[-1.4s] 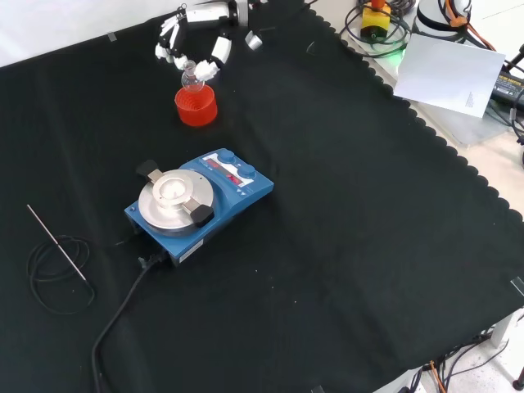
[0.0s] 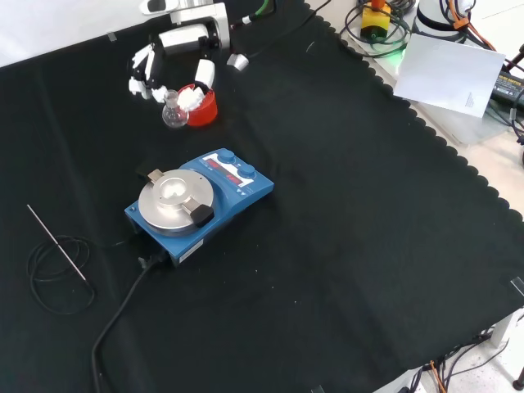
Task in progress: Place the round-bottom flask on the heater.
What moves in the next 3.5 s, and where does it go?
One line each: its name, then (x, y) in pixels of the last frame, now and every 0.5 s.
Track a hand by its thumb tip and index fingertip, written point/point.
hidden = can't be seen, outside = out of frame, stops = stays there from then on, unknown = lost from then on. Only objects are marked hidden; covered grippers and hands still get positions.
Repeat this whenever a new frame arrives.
clear round-bottom flask: (174, 112) (175, 129) (175, 149) (175, 163) (175, 172) (174, 181) stops
robot hand: (181, 102)/(164, 97) (182, 119)/(163, 114) (182, 138)/(162, 134) (182, 151)/(162, 149) (182, 160)/(163, 159) (181, 168)/(162, 167) (180, 170)/(161, 168) (180, 168)/(151, 168)

